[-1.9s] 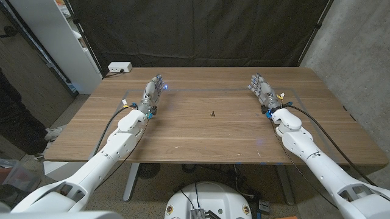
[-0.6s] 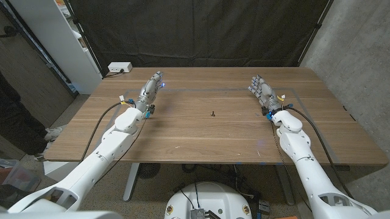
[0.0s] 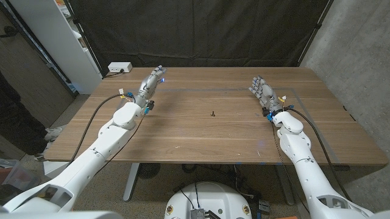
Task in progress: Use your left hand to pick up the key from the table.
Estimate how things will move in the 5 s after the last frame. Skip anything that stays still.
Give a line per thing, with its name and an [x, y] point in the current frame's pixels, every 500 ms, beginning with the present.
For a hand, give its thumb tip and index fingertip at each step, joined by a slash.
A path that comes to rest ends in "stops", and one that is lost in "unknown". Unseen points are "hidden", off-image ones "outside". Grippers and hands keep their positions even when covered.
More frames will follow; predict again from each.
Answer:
left robot hand: [166, 69]/[161, 66] [170, 66]/[163, 60] [175, 63]/[167, 54] [180, 60]/[172, 47] [186, 57]/[178, 41] [193, 56]/[186, 37] [200, 55]/[195, 35] [207, 57]/[204, 34] [214, 60]/[213, 36] [220, 64]/[222, 40] [221, 68]/[224, 47]

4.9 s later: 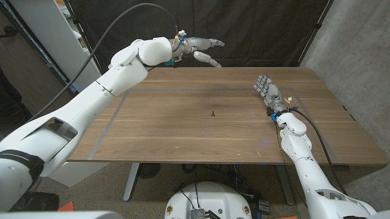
left robot hand: [221, 67]/[224, 45] [222, 72]/[225, 53] [223, 77]/[226, 60] [224, 82]/[226, 67] [222, 86]/[225, 72] [221, 90]/[222, 78] [219, 93]/[220, 82] [218, 97]/[219, 88] [219, 101]/[221, 92] [219, 103]/[221, 93] [218, 107]/[220, 96]

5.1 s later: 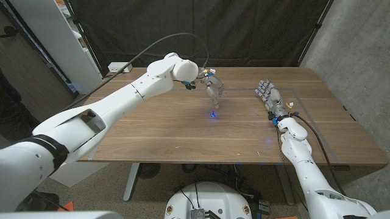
left robot hand: [218, 108]/[220, 97] [217, 110]/[219, 100] [216, 112]/[219, 102] [215, 113]/[218, 104] [213, 116]/[217, 106] [213, 117]/[217, 109] [213, 118]/[216, 111] [213, 119]/[216, 112] stops

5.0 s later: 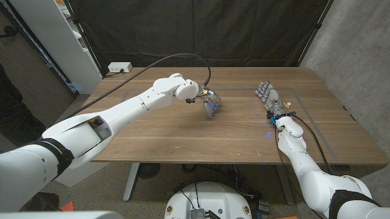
small metal key: [213, 114] [213, 114] [214, 114] [215, 114] [215, 113] [214, 112] [213, 111] [212, 109] [212, 108] [211, 106] [212, 102]
left robot hand: [211, 117]/[214, 114] [210, 117]/[214, 114] [212, 116]/[214, 114] [214, 114]/[216, 113] [214, 112]/[216, 112] [213, 111]/[215, 110] [212, 109]/[214, 108] [211, 108]/[214, 106] [211, 107]/[213, 104] [211, 104]/[213, 101] [212, 101]/[213, 98]

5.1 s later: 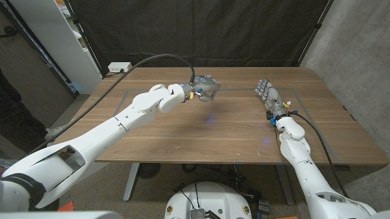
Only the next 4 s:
small metal key: [212, 101] [213, 99] [214, 95] [214, 91] [214, 89] [215, 87] [217, 84] stops
left robot hand: [212, 100]/[213, 97] [213, 97]/[214, 94] [213, 94]/[215, 91] [213, 90]/[215, 87] [214, 88]/[215, 85] [215, 85]/[216, 82] [216, 83]/[218, 80] [217, 80]/[219, 78] [218, 80]/[219, 77]

